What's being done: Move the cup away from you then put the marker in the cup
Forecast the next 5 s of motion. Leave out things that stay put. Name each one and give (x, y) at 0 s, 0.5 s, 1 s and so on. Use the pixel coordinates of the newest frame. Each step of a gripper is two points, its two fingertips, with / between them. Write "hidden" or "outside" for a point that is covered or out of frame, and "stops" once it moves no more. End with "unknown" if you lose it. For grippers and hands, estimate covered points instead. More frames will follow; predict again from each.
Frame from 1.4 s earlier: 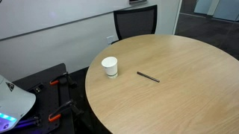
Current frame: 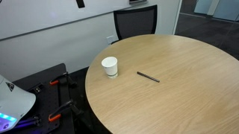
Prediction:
gripper: (84, 8)/(83, 8) (102, 32)/(98, 28) (108, 52)/(103, 44) (108, 51)/(103, 44) (107, 54)/(102, 46) (107, 61)/(103, 53) (111, 68)/(107, 59) (111, 74)/(107, 65) (113, 77)/(108, 68) (115, 75)/(113, 71) (115, 71)/(114, 70)

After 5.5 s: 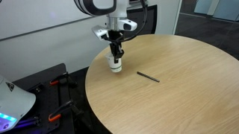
white paper cup: (114, 62) (119, 52) (121, 45) (127, 45) (134, 45) (140, 45) (144, 46) (145, 47) stops
gripper: (116, 63)/(116, 63) (121, 52)/(121, 51) (122, 45)/(122, 45) (126, 46)/(126, 46) (134, 46)/(134, 46) (140, 46)/(140, 46) (143, 48)/(143, 48) (144, 49)/(144, 49) (144, 51)/(145, 48) (144, 48)/(144, 40) (142, 39)/(143, 32)

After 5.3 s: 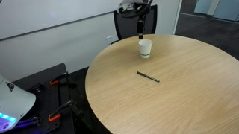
gripper: (141, 38)/(143, 30) (144, 47)/(146, 38) (145, 61)/(148, 51) (143, 70)/(148, 60) (141, 76)/(147, 66) (141, 79)/(147, 69) (143, 79)/(146, 73) (145, 77)/(146, 76) (145, 75)/(145, 75) (144, 78)/(147, 72) (143, 79)/(148, 71)

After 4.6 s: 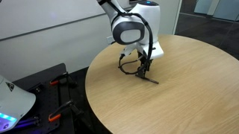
black marker: (147, 79) (147, 79) (147, 79) (147, 78) (148, 74) (144, 53) (133, 37) (132, 29) (134, 22) (135, 21) (140, 20)
gripper: (143, 78)/(147, 71) (143, 79)/(148, 71) (144, 80)/(147, 75) (144, 80)/(146, 76) (145, 75)/(146, 74) (142, 54)/(143, 53) (133, 37)/(133, 36) (129, 28)/(128, 27) (133, 22)/(132, 22) (134, 22)/(133, 22) (139, 21)/(139, 21)

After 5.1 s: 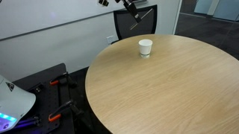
black marker: (141, 19) (140, 21) (141, 26) (143, 27) (145, 29) (146, 31) (149, 31) (149, 36) (149, 39) (145, 46) (143, 48)
gripper: (140, 21)/(139, 21) (138, 23)/(138, 22) (138, 28)/(138, 27) (141, 31)/(141, 30) (142, 32)/(142, 32) (144, 34)/(145, 33) (147, 34)/(147, 33) (148, 38)/(148, 38) (148, 42)/(148, 41) (147, 42)/(148, 39) (146, 42)/(147, 36)

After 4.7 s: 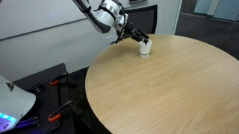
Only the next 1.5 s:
gripper: (147, 42)/(148, 38) (146, 40)/(147, 35) (146, 33)/(147, 27) (145, 22)/(147, 16)

